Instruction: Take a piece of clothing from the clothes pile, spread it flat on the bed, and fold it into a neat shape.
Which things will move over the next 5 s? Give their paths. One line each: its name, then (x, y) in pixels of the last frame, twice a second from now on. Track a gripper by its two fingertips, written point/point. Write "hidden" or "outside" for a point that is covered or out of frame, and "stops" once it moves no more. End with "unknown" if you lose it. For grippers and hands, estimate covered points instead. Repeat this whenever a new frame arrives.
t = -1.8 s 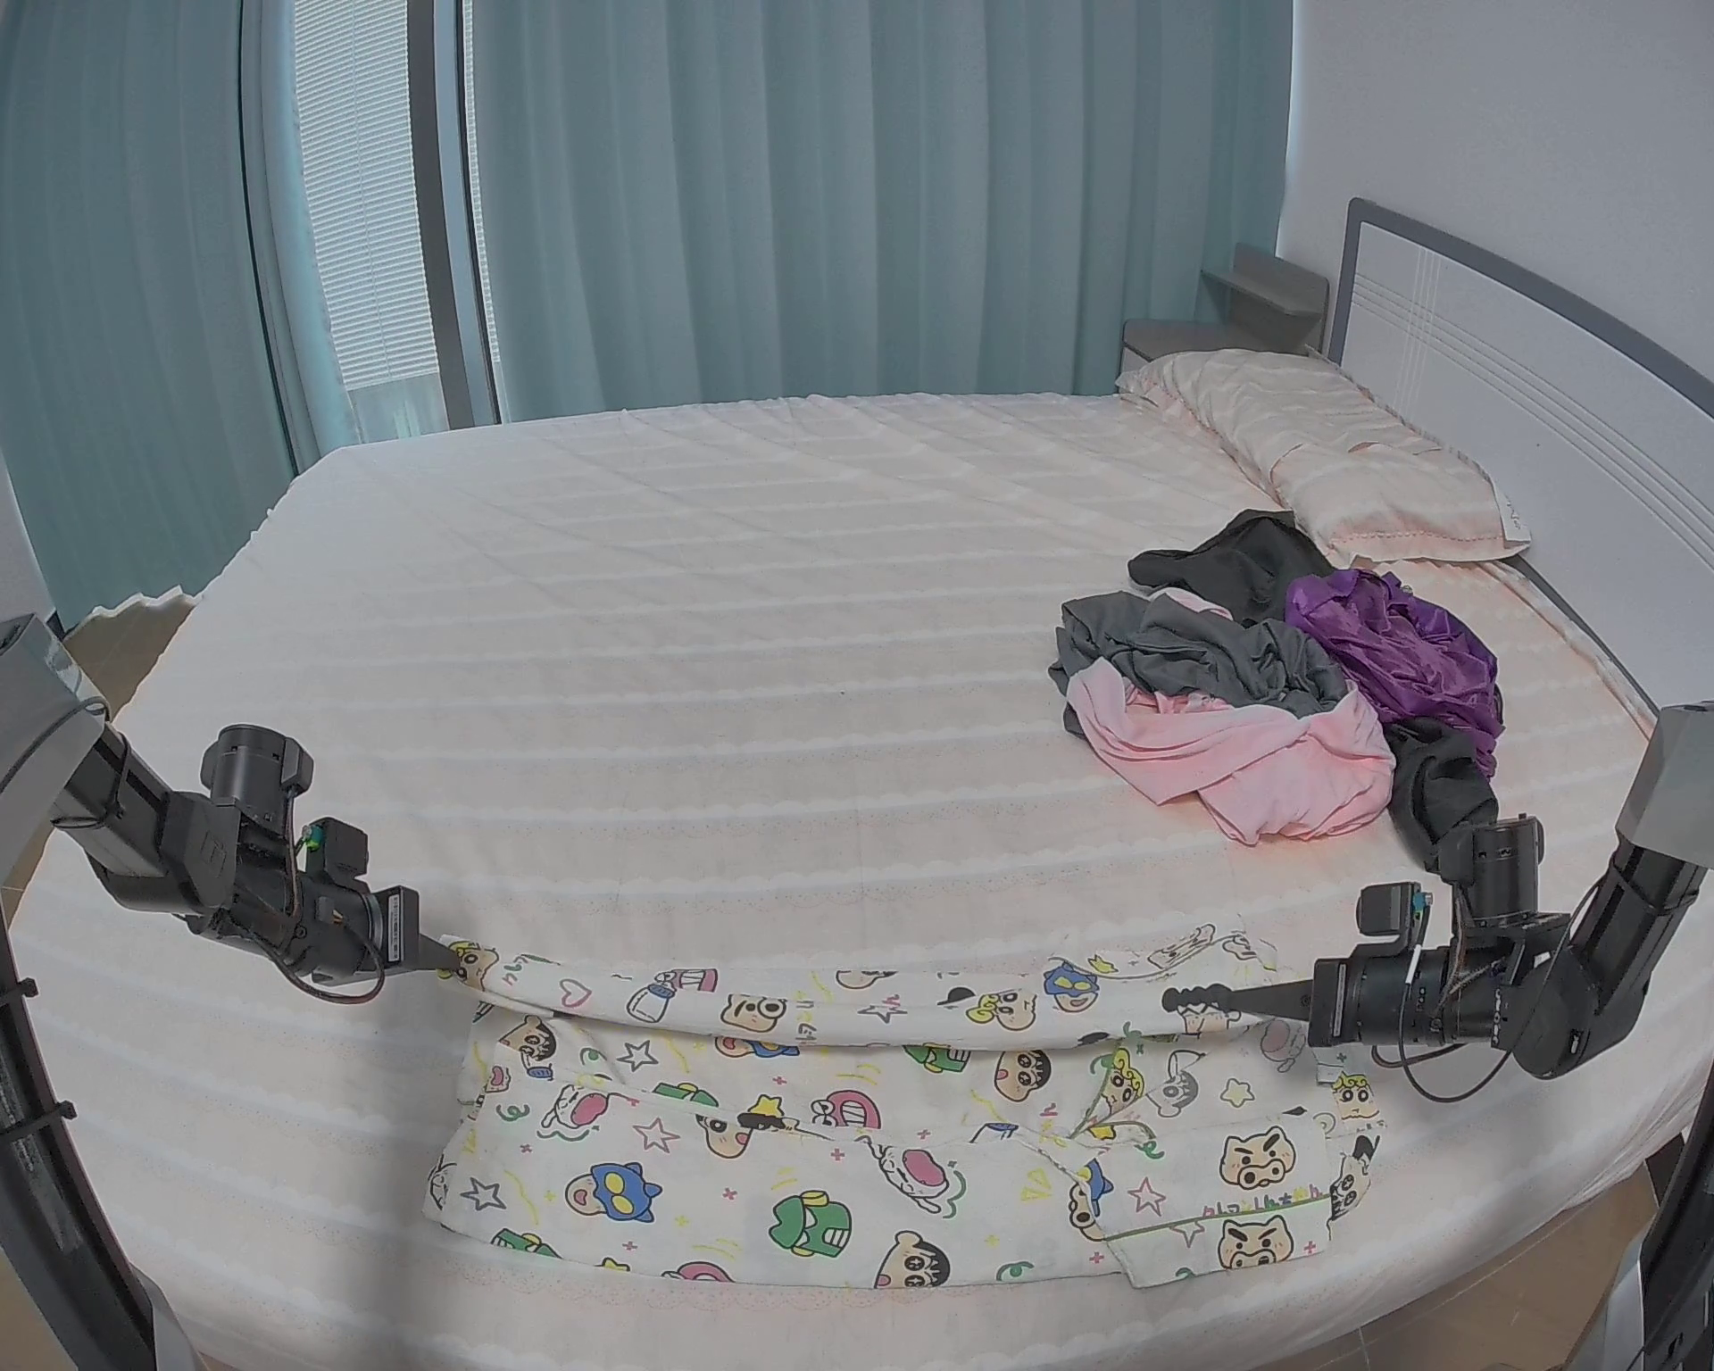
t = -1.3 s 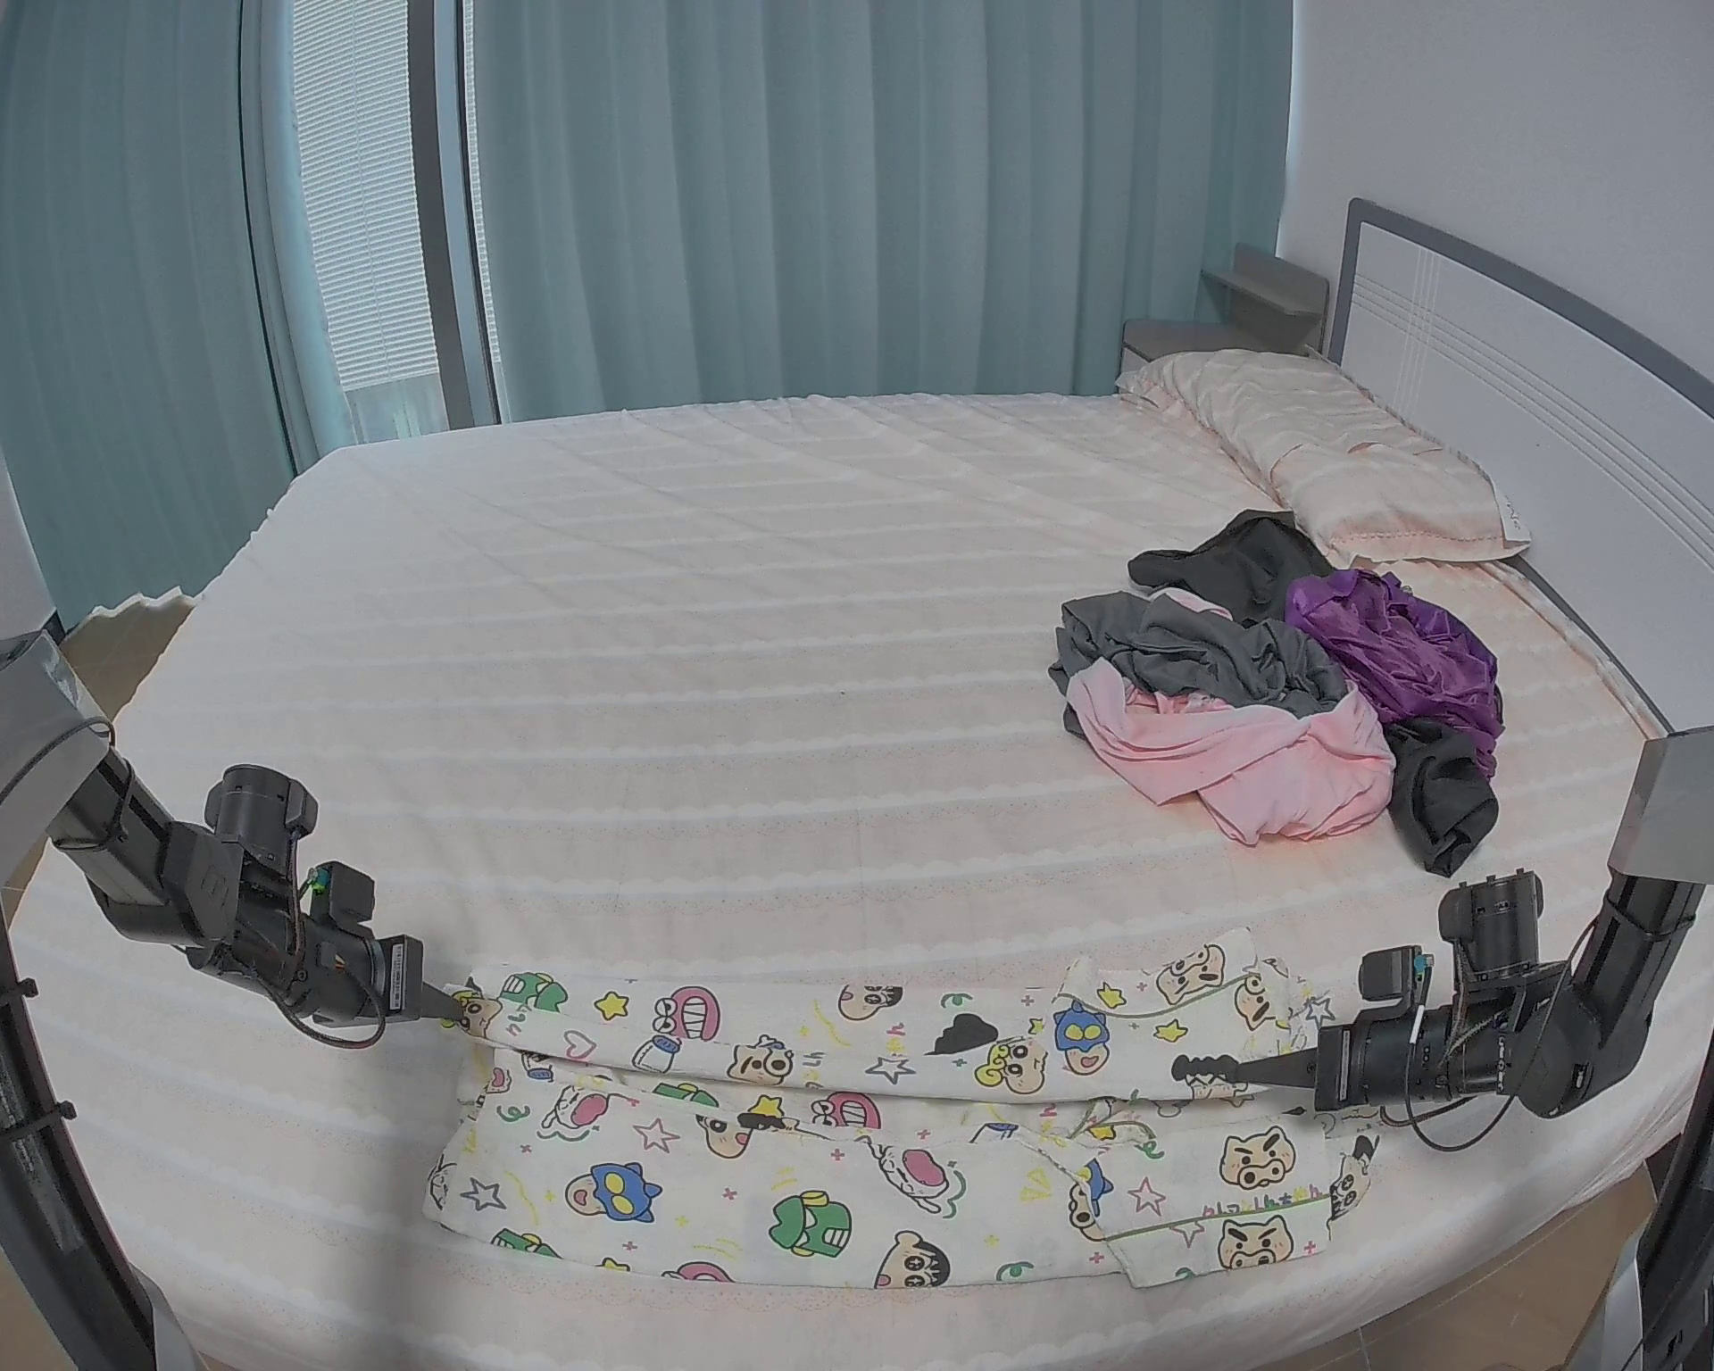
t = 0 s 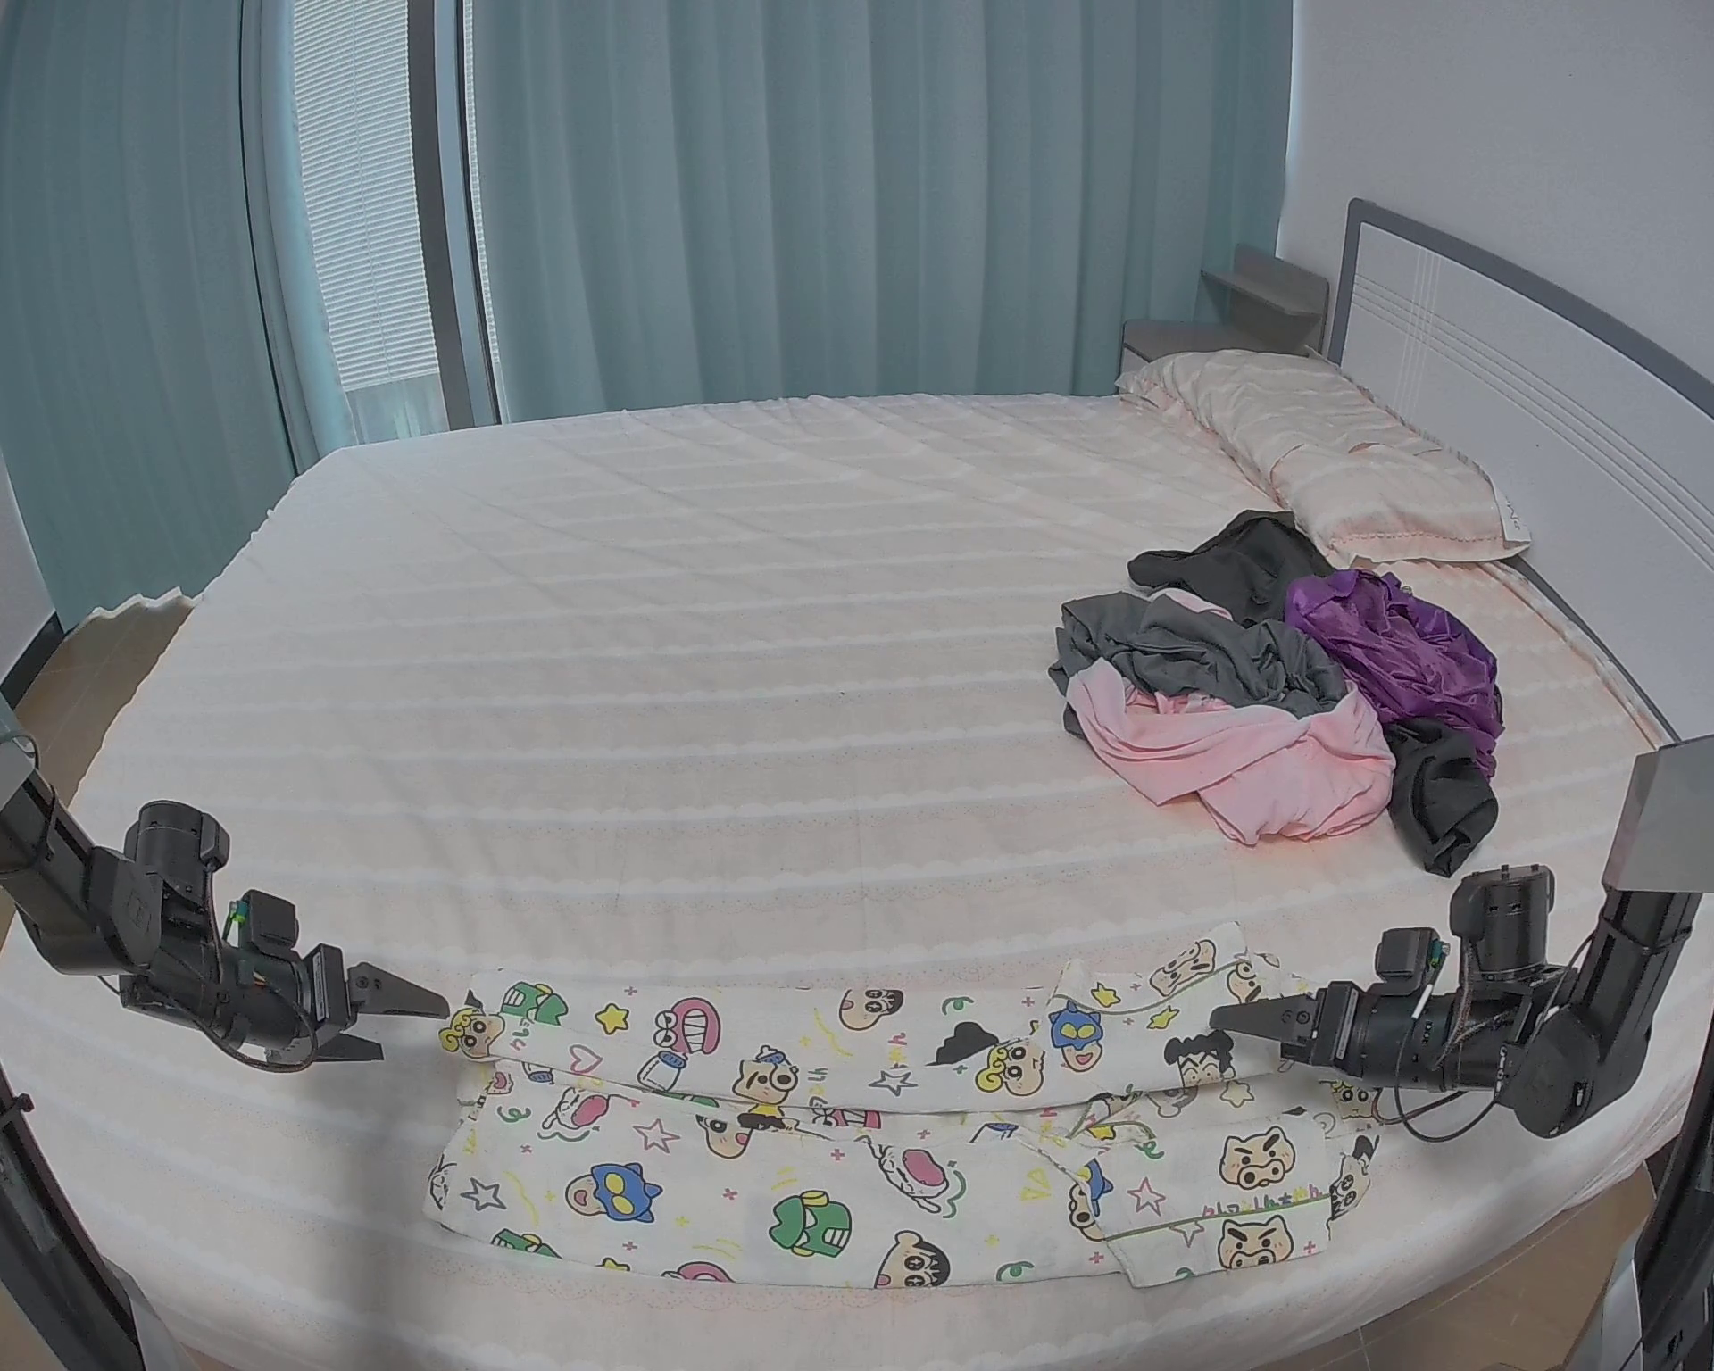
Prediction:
robot's left gripper: (381, 1051)/(446, 1012) (371, 1051)/(432, 997) (386, 1077)/(448, 1025) (390, 1083)/(453, 1032) (390, 1085)/(453, 1034) (389, 1089)/(452, 1038) (389, 1090)/(452, 1039) (382, 1042)/(447, 986) (435, 955)/(519, 910) (465, 984)/(550, 943) (507, 1014)/(512, 1012)
robot's right gripper: (1217, 1016)/(1276, 1046) (1218, 1058)/(1235, 1067) (1257, 1081)/(1260, 1082) (1245, 1099)/(1299, 1123) (1277, 1011)/(1336, 1038) (1152, 939)/(1221, 969) (1136, 998)/(1209, 1037) (1161, 995)/(1229, 1038) (1155, 1013)/(1225, 1055) stops

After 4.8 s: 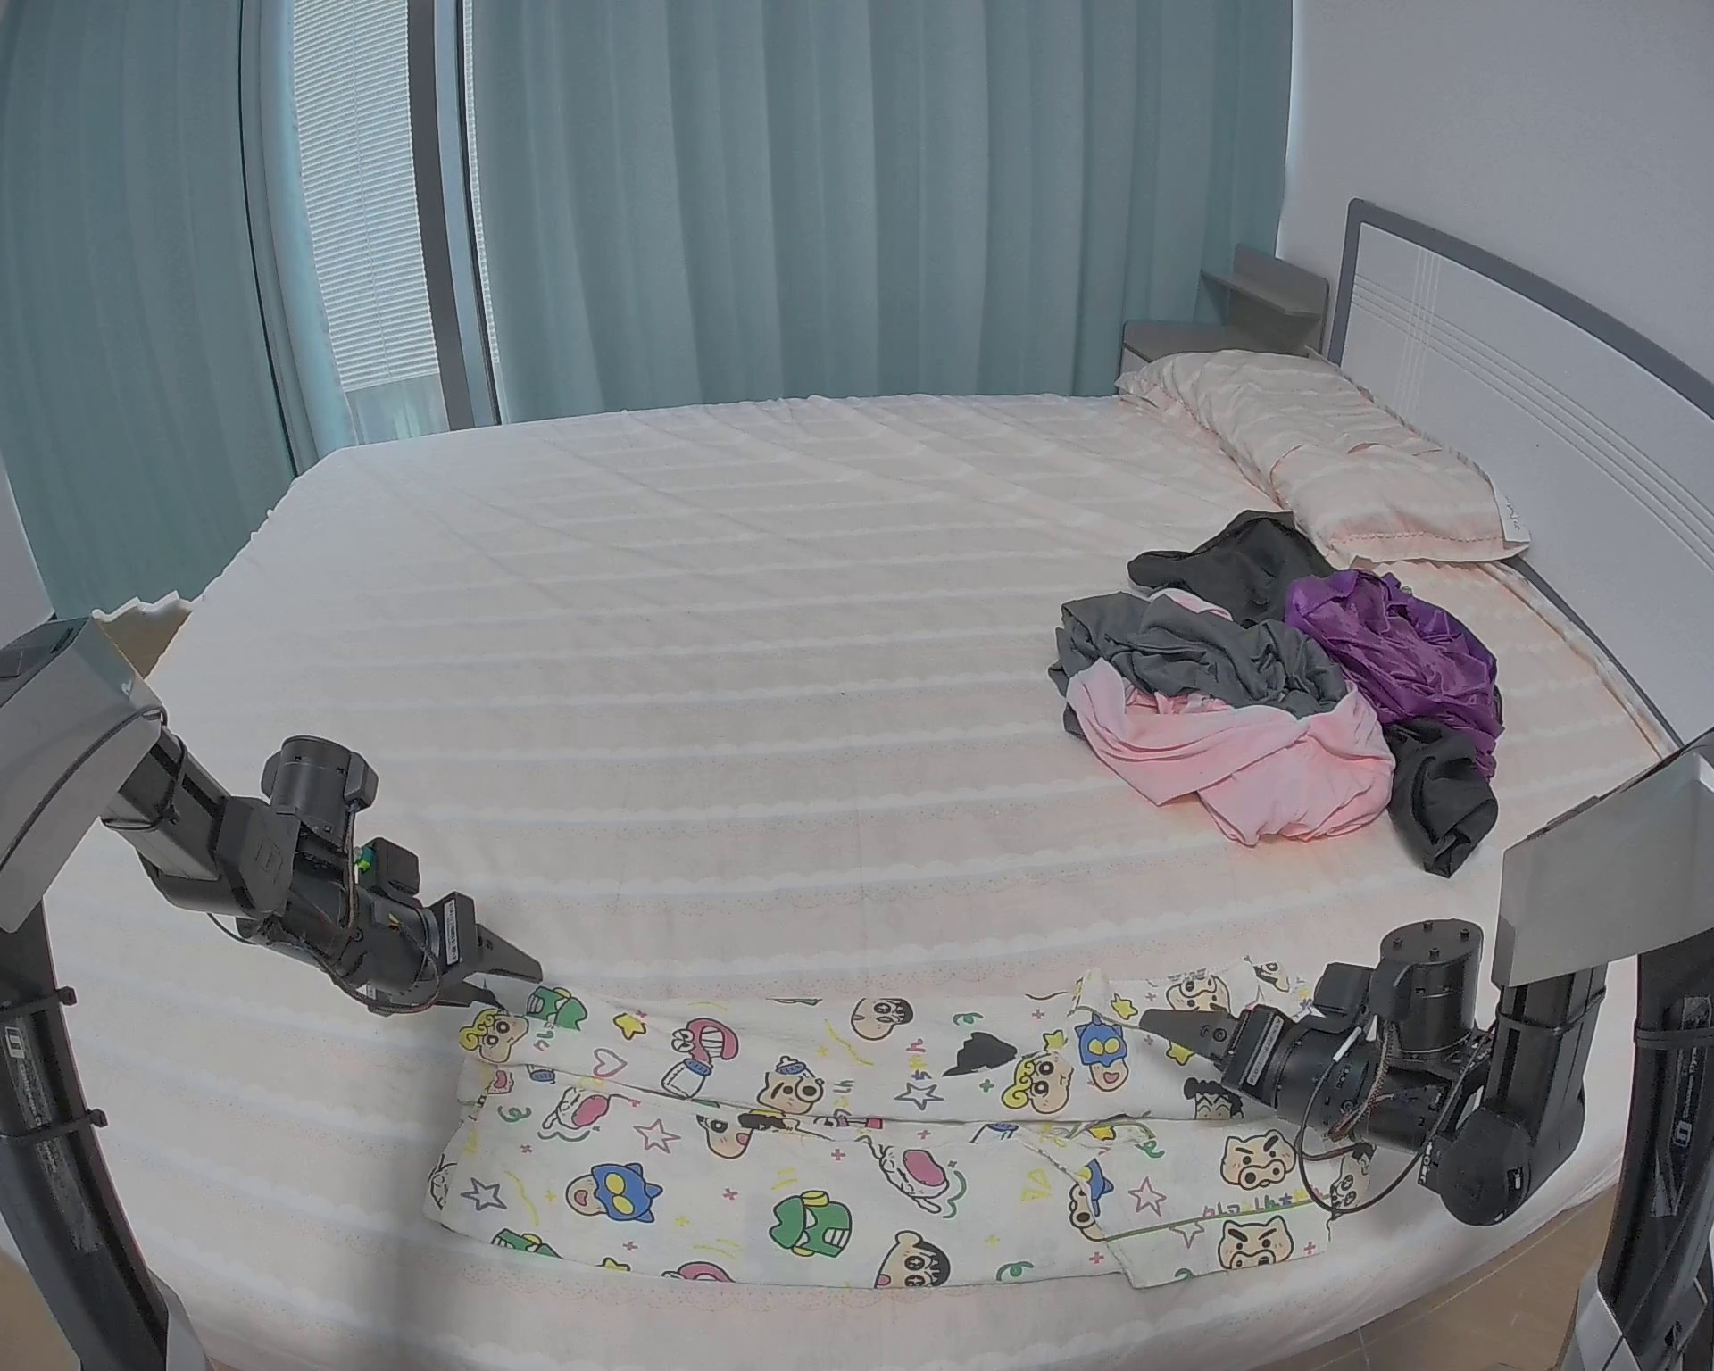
robot's left gripper: (489, 998)/(538, 976) (497, 997)/(502, 995) (477, 939)/(482, 937) (468, 919)/(472, 916) (476, 934)/(480, 931) (453, 961)/(511, 920) (447, 939)/(524, 855) (637, 943)/(731, 843) (816, 1048)/(919, 947) (839, 1055)/(947, 968) (826, 1090)/(946, 1025)

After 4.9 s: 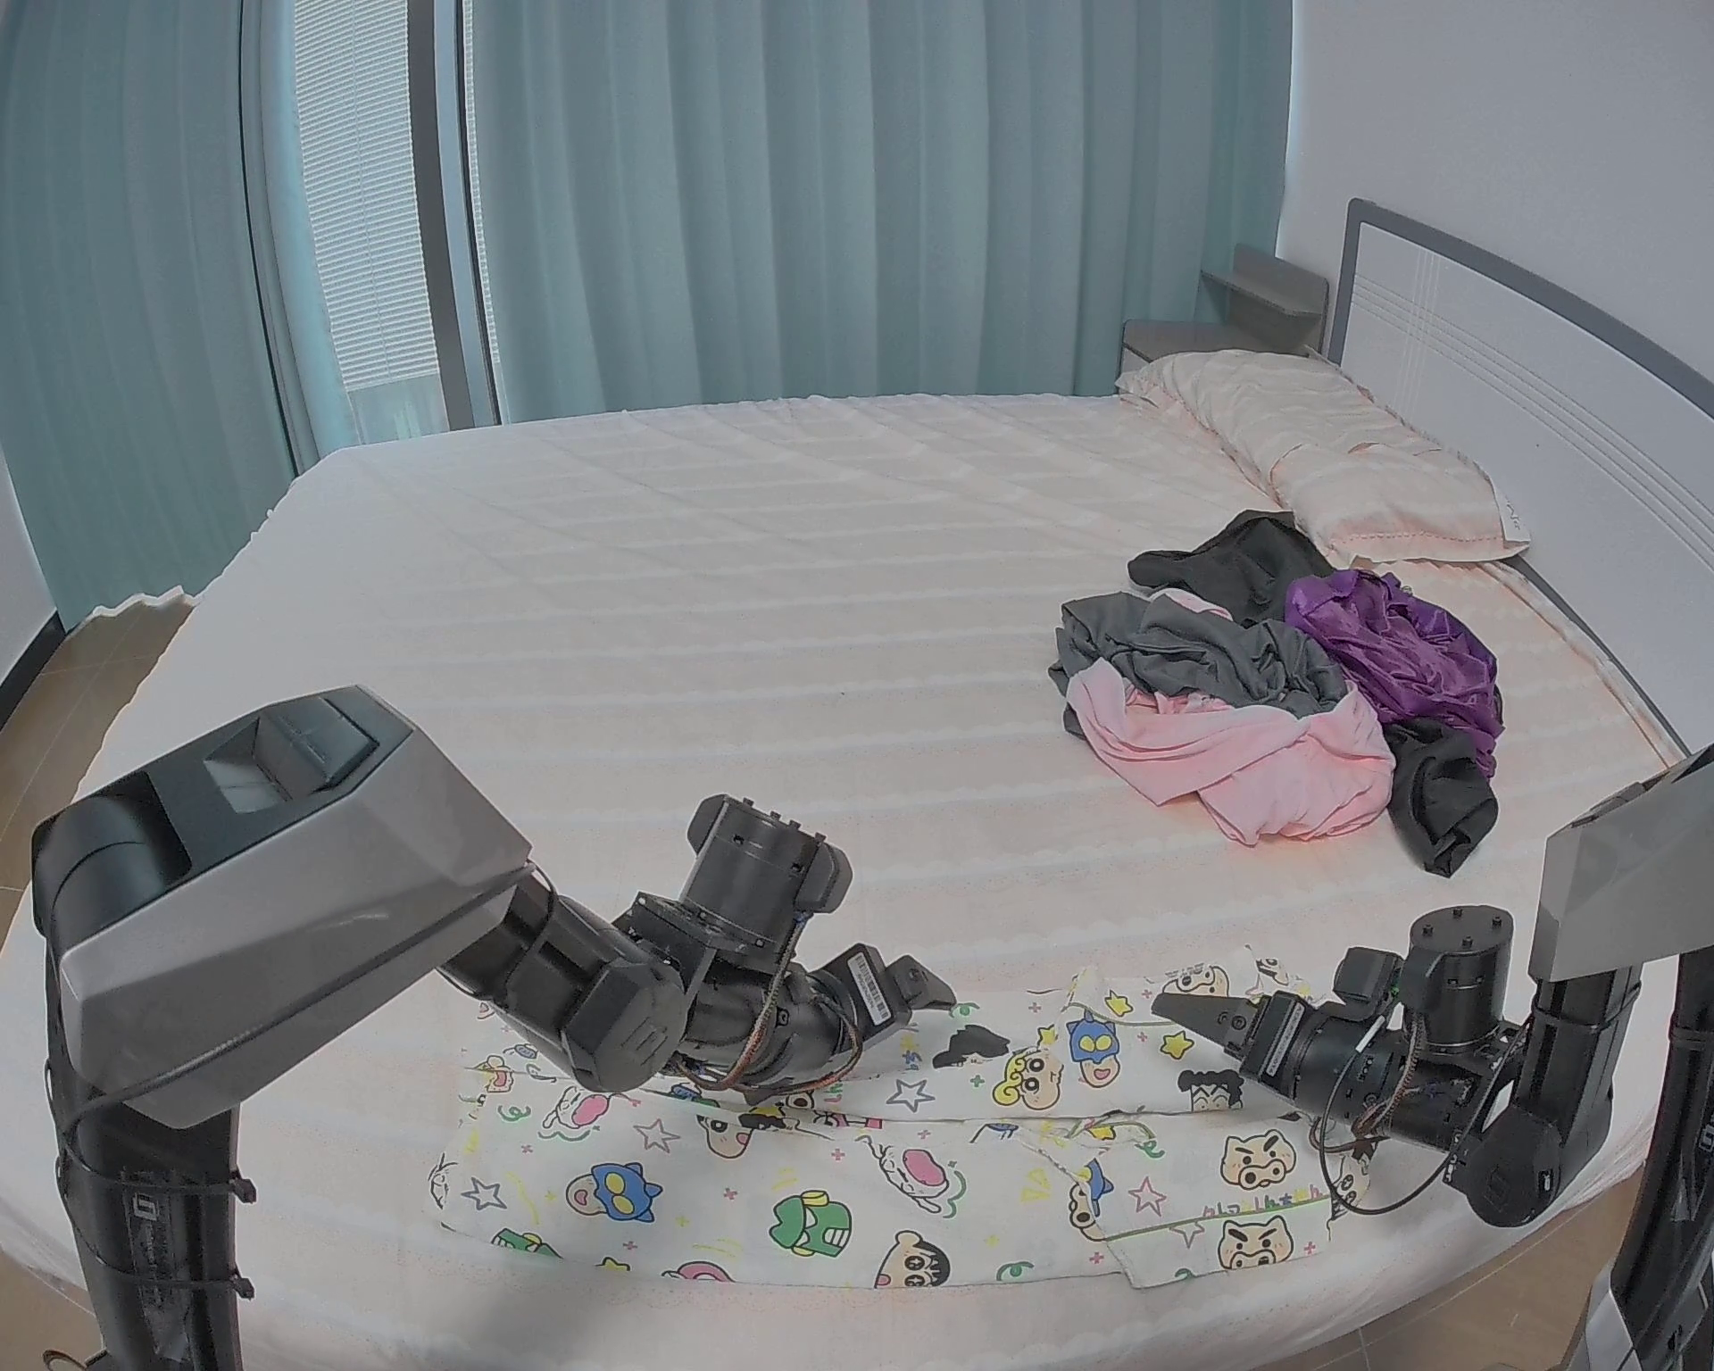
robot's left gripper: (831, 1070)/(947, 1000) (821, 1124)/(949, 1068) (799, 1099)/(920, 1026) (715, 1067)/(818, 975) (659, 1045)/(755, 945) (608, 1014)/(697, 908) (557, 986)/(638, 879) (458, 993)/(558, 943) (450, 1056)/(550, 1037) (480, 1065)/(574, 1042) (515, 1068)/(522, 1065)
robot's right gripper: (1161, 1001)/(1230, 1044) (1163, 999)/(1232, 1042) (1217, 985)/(1283, 1029) (1233, 1052)/(1308, 1084) (1254, 1074)/(1262, 1079) (1277, 1092)/(1282, 1094) (1260, 1095)/(1311, 1110) (1252, 1068)/(1330, 1092) stops

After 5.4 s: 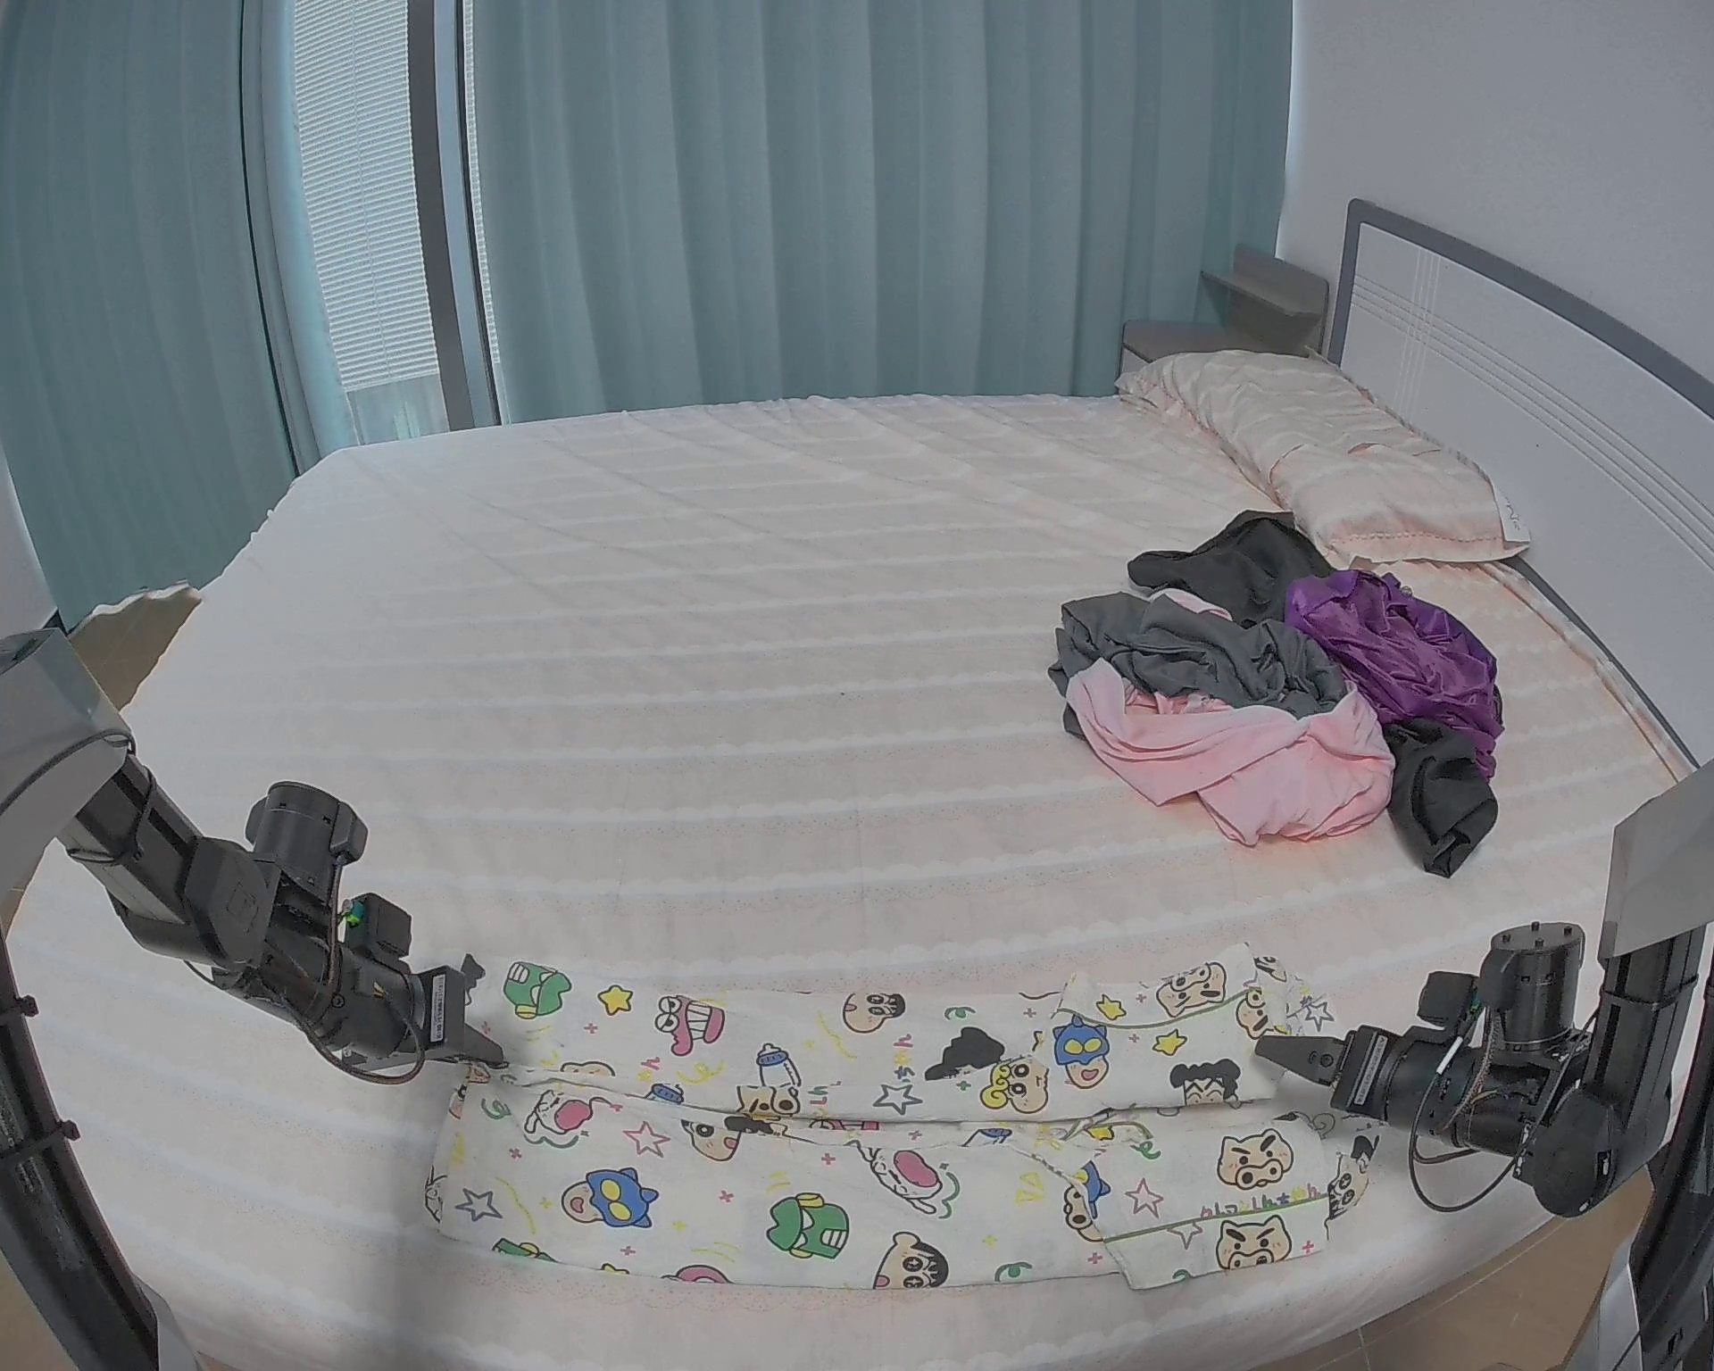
white cartoon-print shirt: (897, 1125) (851, 1113) (774, 1102) (758, 1098) (838, 1101) (937, 1098) (945, 1077) (939, 1103) (937, 1103) (938, 1071) (957, 1070)
robot's left gripper: (488, 1058)/(496, 1057) (426, 1021)/(434, 1018) (314, 975)/(321, 971) (368, 961)/(376, 957) (660, 941)/(674, 935) (958, 869)/(972, 861) (1017, 868)/(1118, 801) (932, 979)/(1081, 869) (704, 1120)/(831, 1013) (573, 1163)/(649, 1035) (566, 1177)/(636, 1050)
robot's right gripper: (1263, 1042)/(1340, 1067) (1288, 1014)/(1362, 1042) (1297, 1003)/(1370, 1033) (1298, 1002)/(1370, 1032) (1296, 1003)/(1369, 1033) (1294, 1004)/(1367, 1033) (1292, 1004)/(1366, 1033) (1291, 1007)/(1365, 1035) (1280, 1013)/(1354, 1040) (1261, 1017)/(1336, 1044) (1116, 1004)/(1203, 1010)

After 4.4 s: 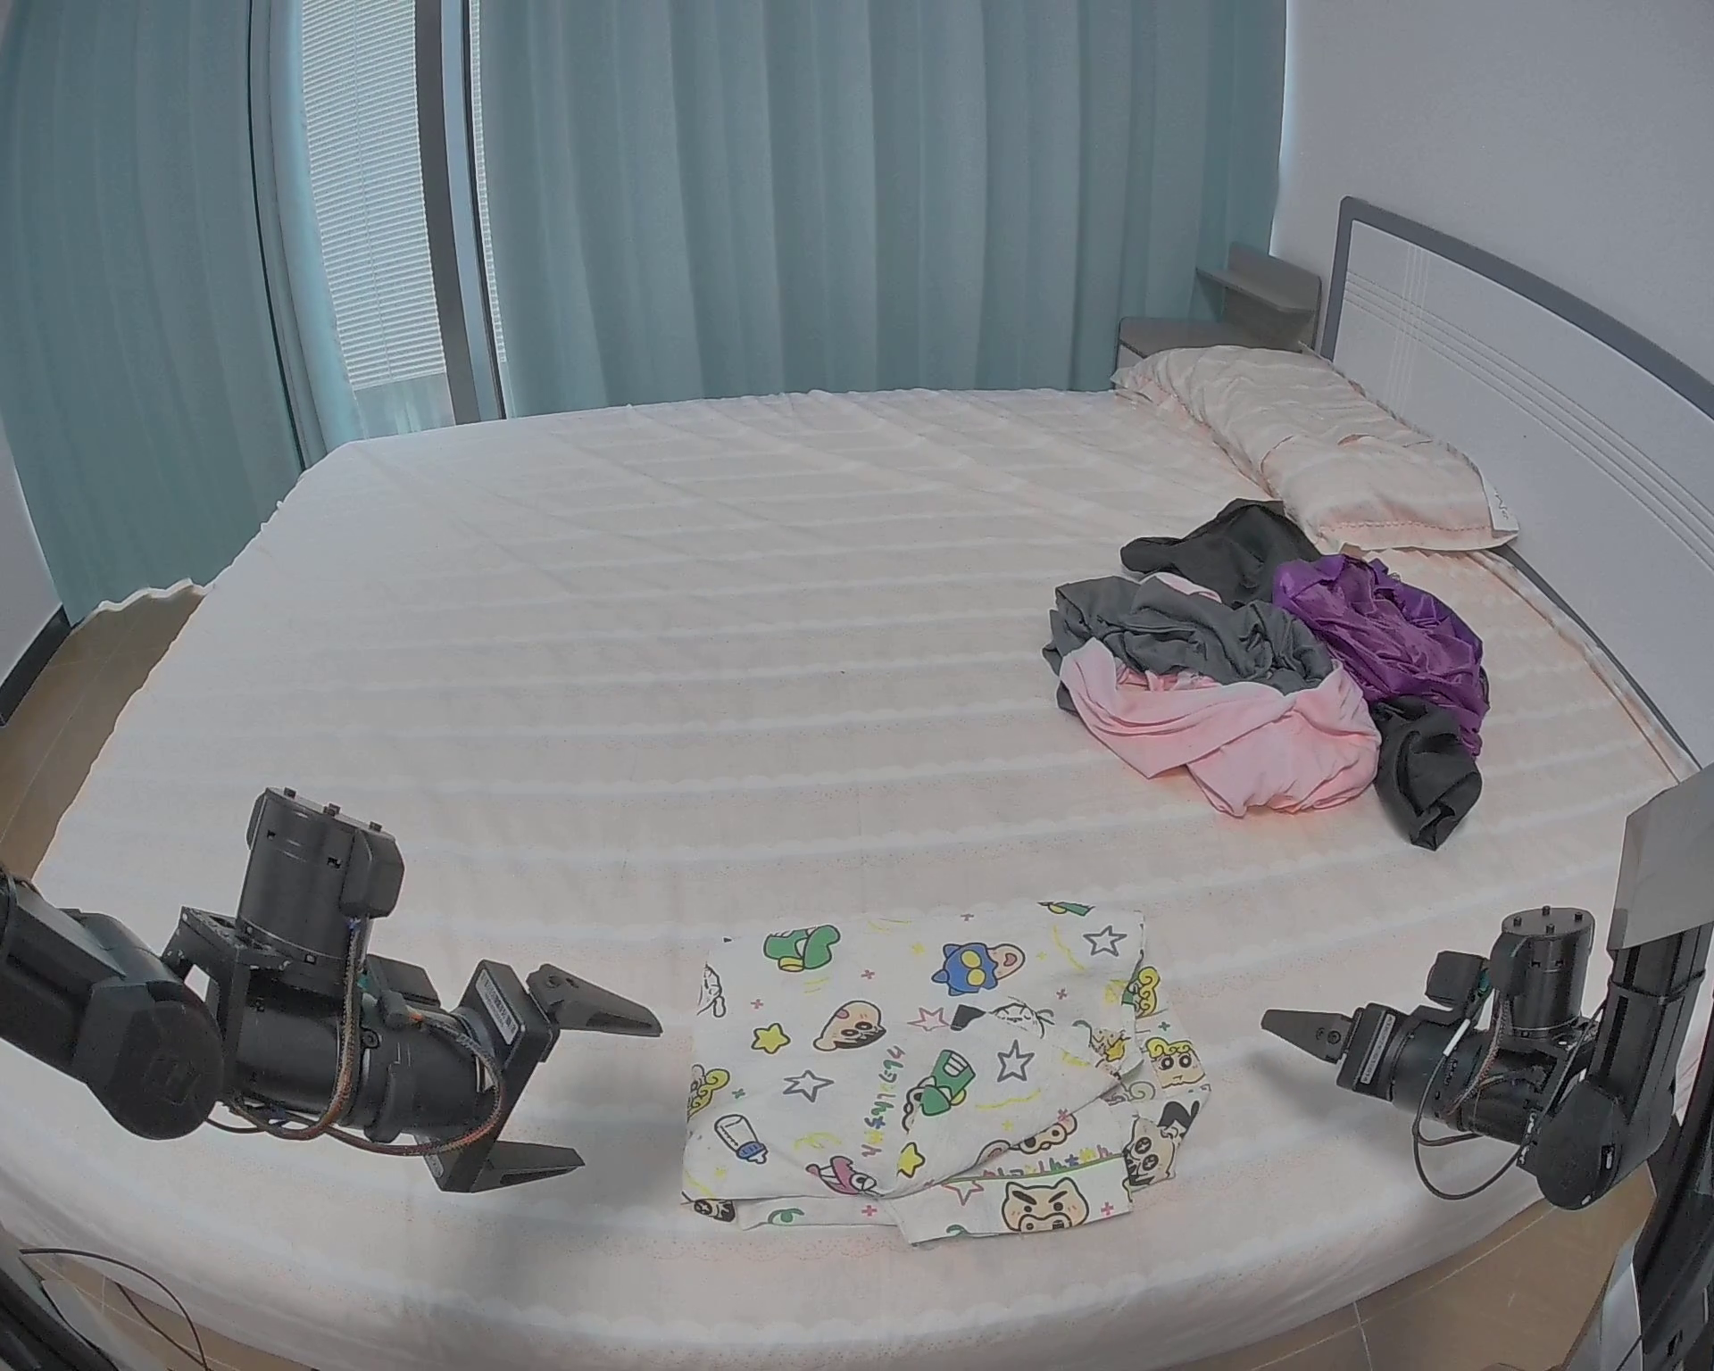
white cartoon-print shirt: (935, 1071) (951, 1068) (984, 1075) (1004, 1079) stops
robot's left gripper: (579, 1156)/(657, 1028) (564, 1173)/(634, 1044) (575, 1192)/(644, 1068) (577, 1199)/(648, 1077) (578, 1202)/(649, 1081) (583, 1211)/(656, 1091) stops
robot's right gripper: (1270, 1017)/(1344, 1043) (1146, 996)/(1229, 1009) (1042, 1011)/(1131, 981) (1066, 1028)/(1074, 1024) (1138, 1087)/(1142, 1085) (1217, 1147)/(1221, 1145) (1192, 1184)/(1275, 1147) (1174, 1137)/(1247, 1143) (1186, 1158)/(1193, 1159) (1224, 1169)/(1228, 1170) (1235, 1171)/(1256, 1170)

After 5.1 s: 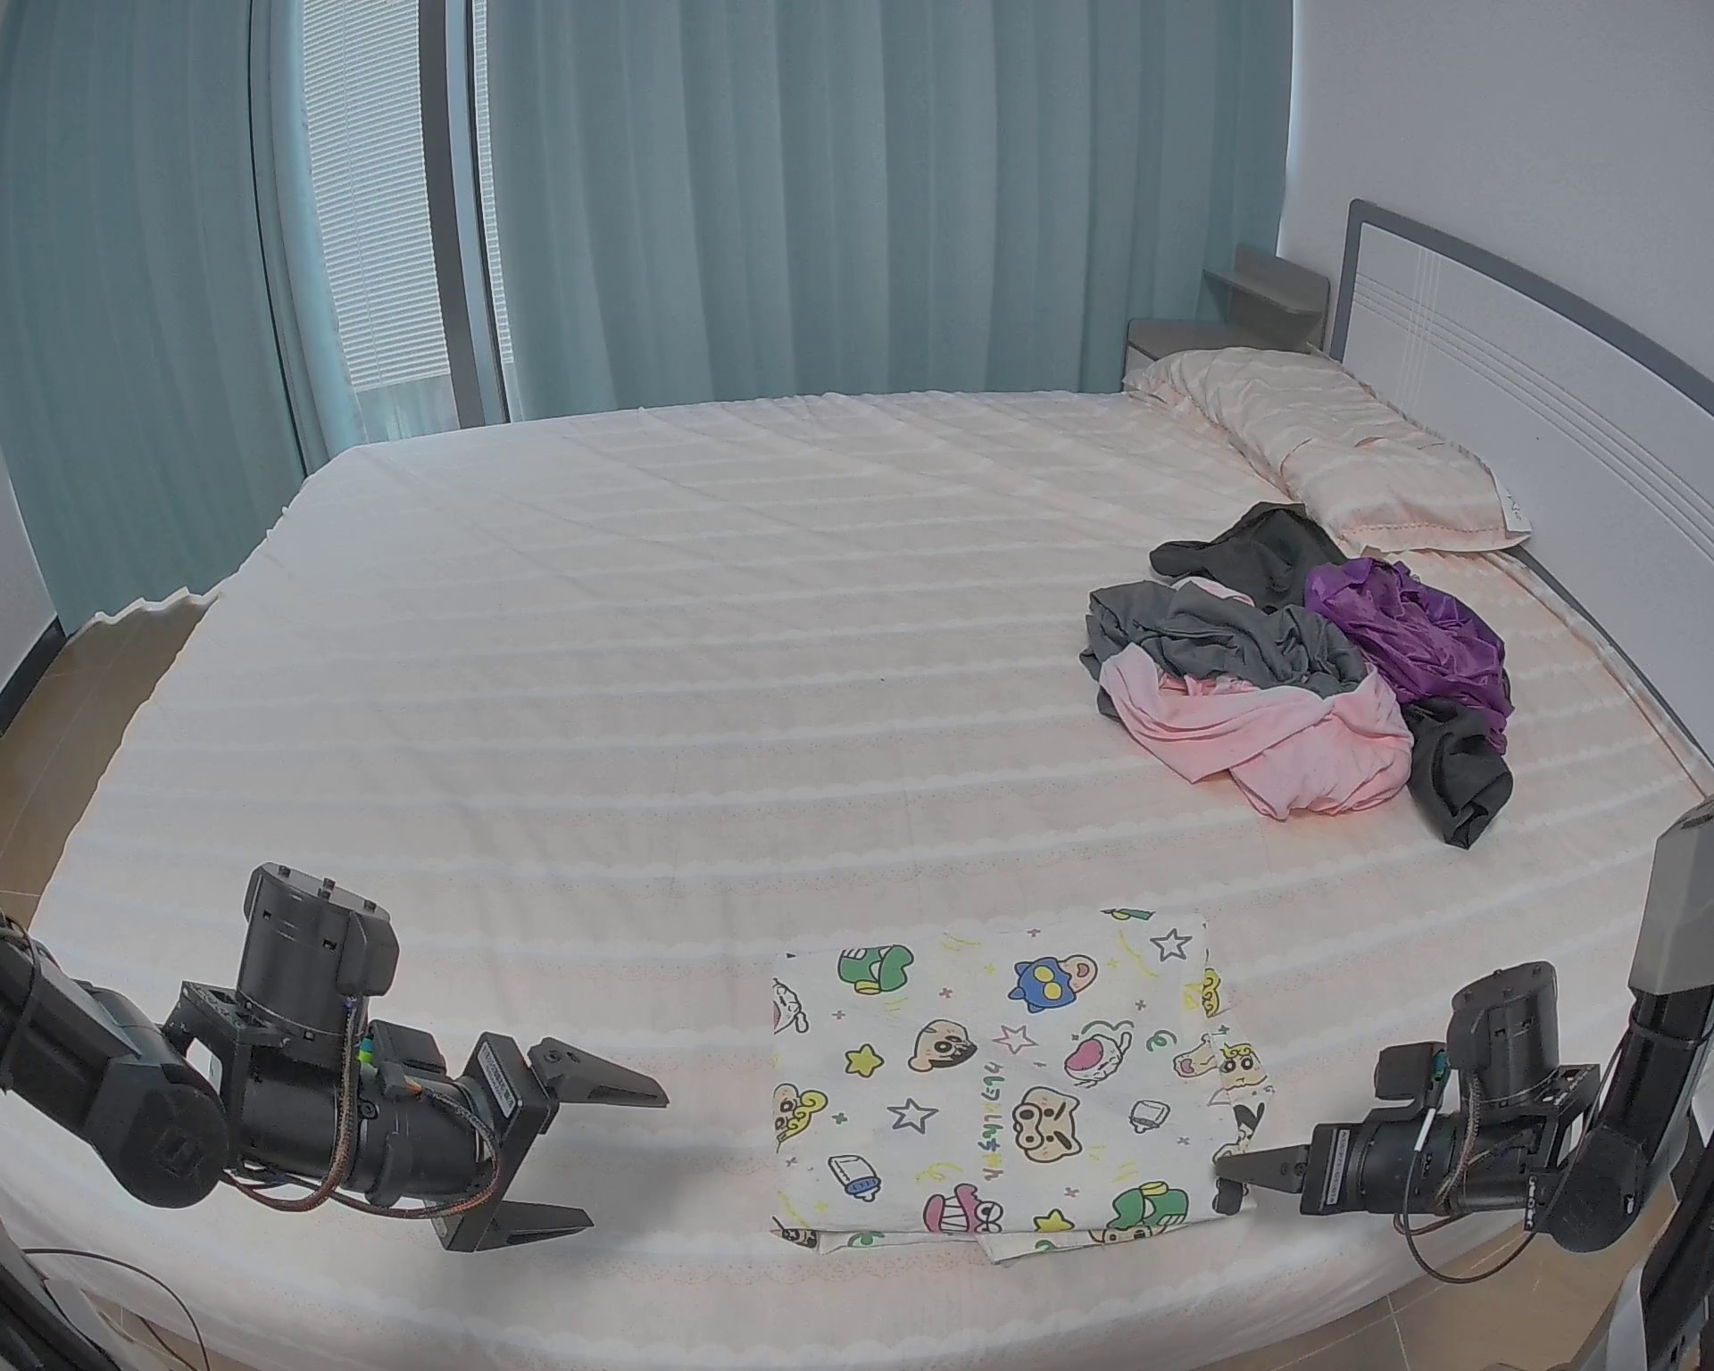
robot's right gripper: (1224, 1163)/(1279, 1162) (1213, 997)/(1294, 1018) (1141, 906)/(1219, 945) (1125, 914)/(1204, 952) (1174, 932)/(1178, 934) (1184, 905)/(1188, 908) (1168, 893)/(1238, 946) (1161, 1064)/(1242, 1102) (1186, 1124)/(1212, 1134) (1233, 1152)/(1238, 1153) (1236, 1160)/(1264, 1167)

